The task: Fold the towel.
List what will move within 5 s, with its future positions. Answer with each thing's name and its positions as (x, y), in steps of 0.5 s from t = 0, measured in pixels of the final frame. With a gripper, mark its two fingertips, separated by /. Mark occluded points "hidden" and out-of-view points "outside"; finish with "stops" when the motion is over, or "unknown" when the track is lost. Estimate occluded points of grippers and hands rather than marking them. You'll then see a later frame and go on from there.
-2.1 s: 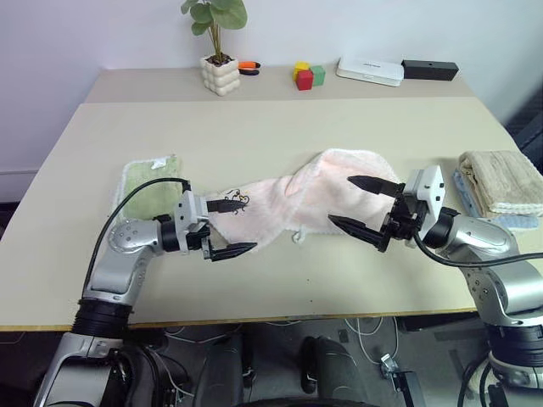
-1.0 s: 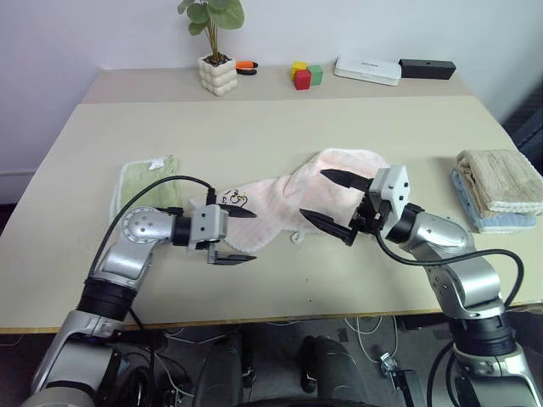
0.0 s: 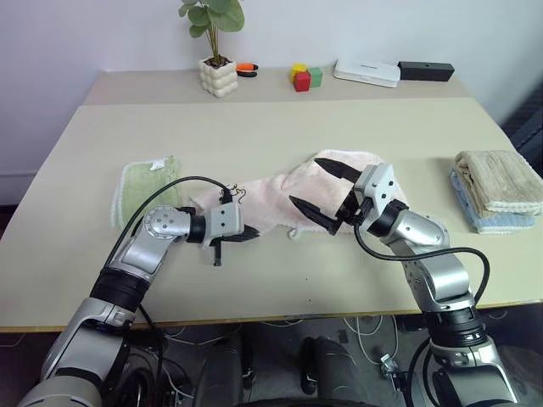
pink towel: (310, 198) (305, 197) (301, 199) (294, 209) (286, 218) (286, 220) (288, 217) (288, 218) (282, 228) stops
left gripper: (259, 231)/(260, 236) (245, 218)/(245, 222) (236, 219)/(236, 222) (230, 247)/(230, 251) (224, 276)/(224, 279) (227, 277)/(227, 281) (231, 273)/(231, 276) (234, 268)/(234, 272) (238, 264)/(238, 267) (241, 266)/(241, 270) (242, 270)/(242, 274)
right gripper: (314, 159)/(288, 196) (343, 140)/(314, 173) (370, 123)/(338, 152) (361, 129)/(330, 149) (351, 135)/(322, 146) (350, 147)/(331, 155) (352, 146)/(342, 150) (353, 156)/(349, 162) (358, 197)/(344, 221) (365, 178)/(353, 211) (350, 192)/(344, 209)

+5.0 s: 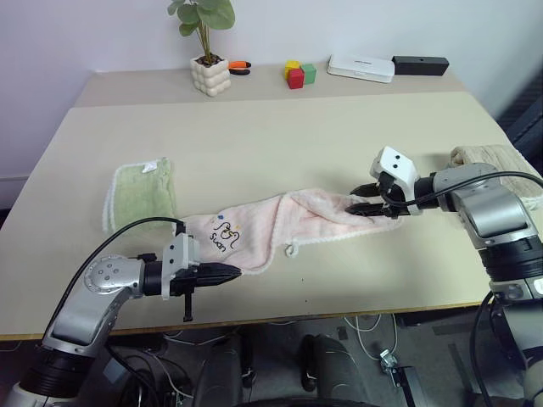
pink towel: (284, 228) (288, 219) (296, 178) (295, 103) (289, 186) (289, 209) (294, 218) (294, 218) (300, 229) (307, 231) (307, 231)
left gripper: (242, 270)/(242, 274) (230, 232)/(231, 235) (199, 132)/(200, 134) (178, 55)/(180, 57) (190, 178)/(190, 181) (183, 232)/(183, 235) (190, 244)/(190, 247) (194, 242)/(194, 245) (175, 258)/(175, 261) (188, 271)/(186, 282) (199, 253)/(196, 277)
right gripper: (350, 192)/(344, 209) (357, 184)/(354, 188) (382, 128)/(380, 131) (414, 65)/(409, 70) (389, 186)/(382, 193) (391, 221)/(388, 232) (390, 237)/(392, 261) (395, 246)/(395, 254) (423, 270)/(422, 278) (431, 267)/(430, 274) (427, 264)/(426, 272)

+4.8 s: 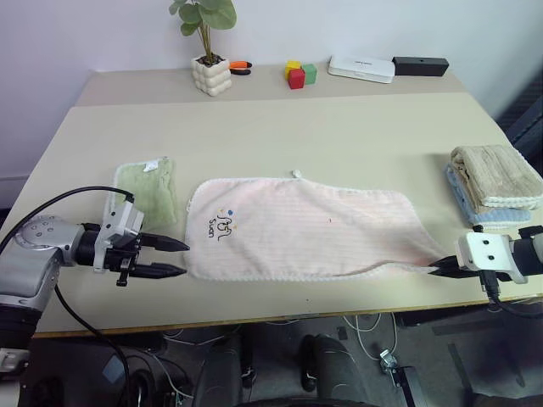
pink towel: (307, 231) (307, 231) (304, 237) (304, 252) (304, 236) (306, 227) stops
left gripper: (190, 248)/(187, 271) (212, 259)/(209, 286) (203, 281)/(203, 292) (188, 296)/(188, 304) (194, 234)/(197, 242) (204, 207)/(208, 214) (208, 200)/(212, 212) (214, 176)/(225, 209) (241, 134)/(243, 137) (251, 184)/(254, 186) (227, 186)/(229, 187)
right gripper: (428, 265)/(428, 273) (424, 263)/(423, 270) (424, 263)/(422, 271) (435, 280)/(433, 289) (430, 239)/(427, 247) (414, 206)/(412, 213) (406, 197)/(404, 207) (410, 179)/(397, 218) (383, 148)/(379, 152) (363, 189)/(360, 191) (389, 194)/(385, 197)

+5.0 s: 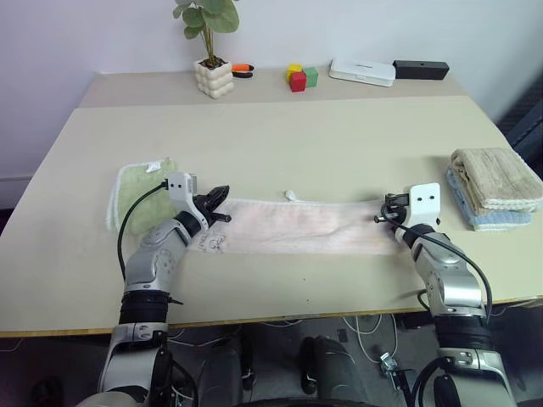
pink towel: (306, 226) (306, 226) (306, 226) (306, 226) (311, 226) (326, 225) (302, 224) (292, 225) stops
left gripper: (227, 186)/(229, 187) (238, 168)/(259, 181) (242, 177)/(246, 208) (240, 182)/(240, 216) (235, 184)/(237, 220) (233, 182)/(236, 217) (230, 183)/(235, 218) (227, 187)/(232, 222) (226, 192)/(231, 228) (228, 201)/(233, 235) (230, 206)/(236, 240)
right gripper: (389, 194)/(385, 197) (413, 176)/(384, 172) (423, 227)/(420, 217) (407, 240)/(405, 231) (410, 231)/(408, 225) (422, 219)/(421, 215) (362, 217)/(361, 215) (329, 230)/(328, 229) (319, 230)/(317, 230) (331, 204)/(328, 206) (335, 202)/(332, 205)

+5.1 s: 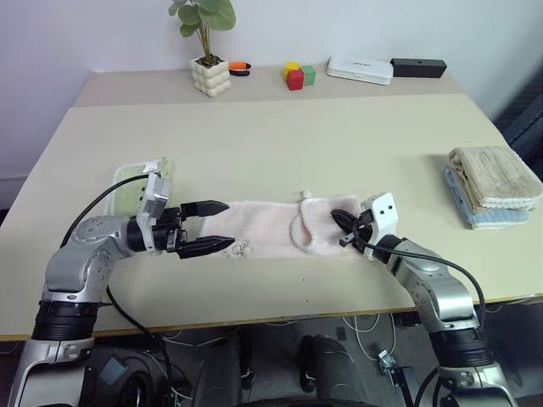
pink towel: (289, 227) (289, 227) (289, 227) (291, 227) (294, 227) (306, 226) (323, 224) (339, 222) (345, 222) stops
left gripper: (230, 206)/(236, 240) (225, 204)/(233, 230) (200, 212)/(203, 207) (198, 243)/(203, 234) (210, 238)/(215, 230) (247, 233)/(252, 227) (302, 224)/(306, 221) (356, 216)/(359, 214) (367, 204)/(372, 201) (353, 180)/(359, 175) (339, 156)/(346, 148)
right gripper: (334, 209)/(331, 212) (337, 198)/(311, 213) (345, 186)/(326, 220) (339, 188)/(321, 224) (340, 185)/(321, 221) (357, 187)/(336, 223) (384, 194)/(361, 232) (411, 201)/(387, 241) (415, 190)/(386, 226) (412, 172)/(379, 200) (410, 153)/(372, 174)

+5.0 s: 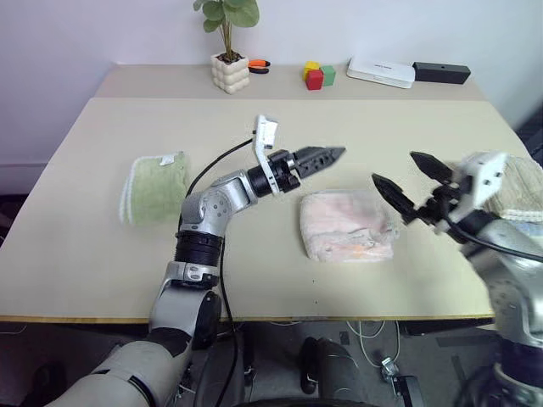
pink towel: (348, 226) (348, 227) (347, 227) (344, 226) (344, 226) (346, 226) (348, 226) (355, 225) (344, 208) (277, 136) (193, 132)
left gripper: (339, 156)/(346, 148) (331, 168)/(336, 163) (333, 192)/(336, 191) (320, 199)/(326, 203) (284, 180)/(306, 189) (297, 220)/(303, 216) (316, 230)/(323, 227) (329, 228)/(334, 226) (324, 208)/(327, 206) (271, 129)/(275, 126) (194, 127)/(197, 125)
right gripper: (410, 153)/(372, 174) (390, 168)/(364, 179) (381, 188)/(368, 194) (382, 192)/(372, 197) (417, 159)/(376, 174) (395, 187)/(370, 221) (413, 194)/(390, 232) (425, 196)/(402, 236) (423, 194)/(401, 237) (398, 179)/(378, 221) (376, 175)/(362, 216)

